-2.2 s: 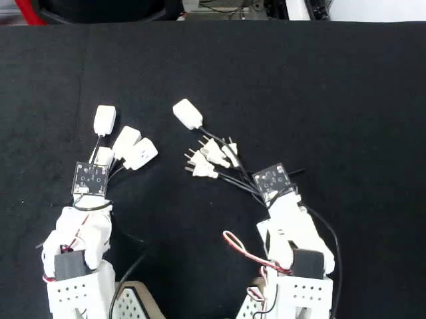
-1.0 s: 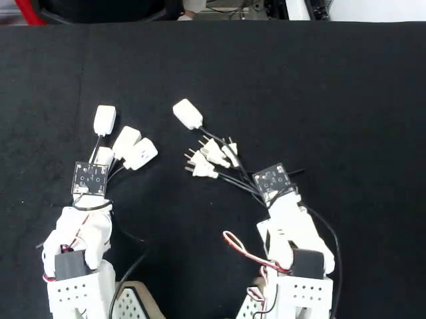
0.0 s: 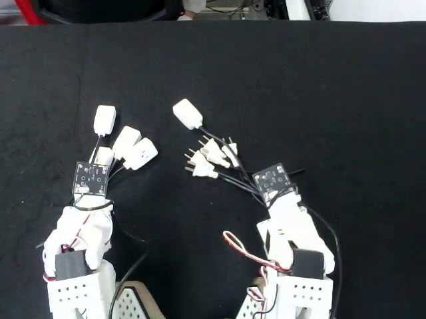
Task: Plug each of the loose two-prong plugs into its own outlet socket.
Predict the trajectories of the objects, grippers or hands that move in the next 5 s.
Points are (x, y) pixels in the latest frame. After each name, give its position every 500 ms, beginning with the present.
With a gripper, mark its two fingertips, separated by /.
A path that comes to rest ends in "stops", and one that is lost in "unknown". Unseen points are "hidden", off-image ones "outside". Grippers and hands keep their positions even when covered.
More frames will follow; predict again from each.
white outlet socket with black cord: (140, 154) (140, 154) (140, 154) (140, 154) (140, 154) (140, 157) hidden (148, 164) stops
left gripper: (100, 181)/(95, 180) (123, 181)/(116, 177) (139, 177)/(122, 167) (154, 162)/(130, 148) (156, 157)/(130, 145) (158, 157)/(134, 146) (166, 190)/(144, 173) (169, 221)/(156, 204) (167, 223)/(151, 205) (156, 212)/(138, 197) (146, 199)/(126, 189)

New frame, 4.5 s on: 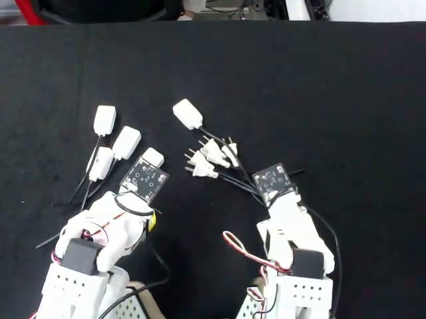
left gripper: (156, 212)/(138, 197) (146, 199)/(126, 189) (137, 186)/(114, 181) (131, 180)/(107, 176) (140, 178)/(116, 172) (156, 169)/(130, 162) (162, 160)/(136, 157) (163, 170)/(141, 164) (171, 206)/(158, 192) (172, 237)/(165, 210) (159, 231)/(143, 206)
right gripper: (262, 183)/(267, 181) (262, 183)/(267, 181) (262, 183)/(267, 181) (261, 184)/(266, 181) (256, 185)/(261, 182) (250, 184)/(256, 181) (251, 175)/(256, 172) (248, 163)/(254, 160) (254, 163)/(262, 161) (256, 163)/(263, 161) (238, 167)/(246, 160)

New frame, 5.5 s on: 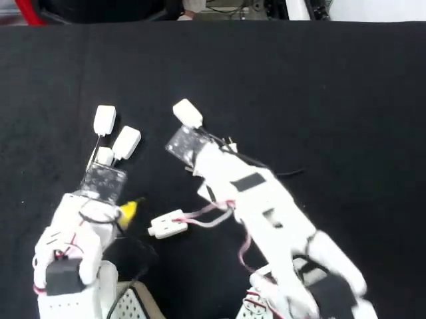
white two-prong plug with black cord: (203, 171) (203, 171) hidden hidden hidden (226, 203) stops
white two-prong plug with black cord: hidden (200, 167) (204, 172) (209, 177) (214, 183) (217, 187) stops
left gripper: (137, 201)/(103, 191) (126, 203)/(96, 192) (130, 207)/(101, 194) (133, 210)/(106, 195) (136, 213)/(111, 197) stops
right gripper: (208, 173)/(217, 159) (205, 176)/(216, 160) (211, 182)/(221, 167) (217, 188)/(226, 173) (224, 192)/(231, 178) (236, 183)/(244, 172) (241, 182)/(252, 175) (242, 188)/(255, 184) (245, 193)/(259, 191) (248, 193)/(263, 194) (245, 191)/(260, 190)

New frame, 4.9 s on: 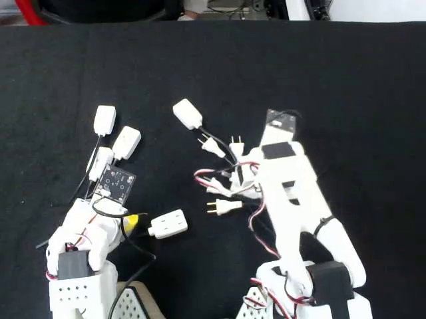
white two-prong plug with black cord: (225, 207) (225, 201) (236, 211) (245, 208) (248, 203) (248, 203) (244, 206) (240, 204) (238, 203) (241, 208) (245, 213)
right gripper: (246, 191)/(262, 189) (241, 194)/(254, 194) (249, 193)/(260, 195) (247, 191)/(260, 191) (242, 193)/(258, 188) (241, 194)/(258, 187) (237, 199)/(255, 191) (234, 198)/(252, 190) (233, 197)/(250, 190) (234, 199)/(252, 192) (236, 202)/(255, 193)

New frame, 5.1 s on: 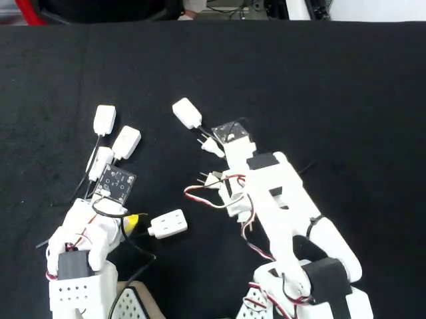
white two-prong plug with black cord: (246, 214) (246, 214) (246, 215) (246, 215) (244, 215) (244, 215) hidden (213, 183) (189, 194) (182, 218) (175, 243)
left gripper: (138, 215)/(113, 198) (138, 215)/(113, 198) (138, 215)/(113, 198) (138, 215)/(113, 198) (138, 215)/(113, 198) (138, 215)/(113, 198) (141, 211)/(111, 195) (156, 202)/(121, 190) (175, 196)/(138, 187) (153, 183)/(115, 180) (131, 171)/(91, 173)
right gripper: (236, 202)/(256, 193) (237, 205)/(256, 196) (238, 207)/(257, 199) (238, 208)/(257, 200) (238, 209)/(253, 203) (235, 207)/(247, 203) (226, 197)/(237, 194) (206, 189)/(217, 190) (182, 191)/(194, 196) (189, 194)/(204, 197) (196, 197)/(213, 198)

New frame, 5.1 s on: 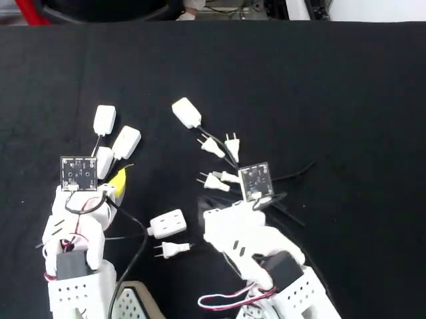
white two-prong plug with black cord: (173, 249) (174, 246) (175, 244) (175, 244) (176, 243) (187, 247) (212, 227) (222, 217) stops
right gripper: (198, 197)/(216, 199) (224, 188)/(239, 189) (238, 186)/(256, 188) (234, 197)/(253, 193) (237, 202)/(249, 197) (245, 193)/(252, 192) (253, 159)/(259, 159) (257, 149)/(263, 149) (259, 157)/(265, 157) stops

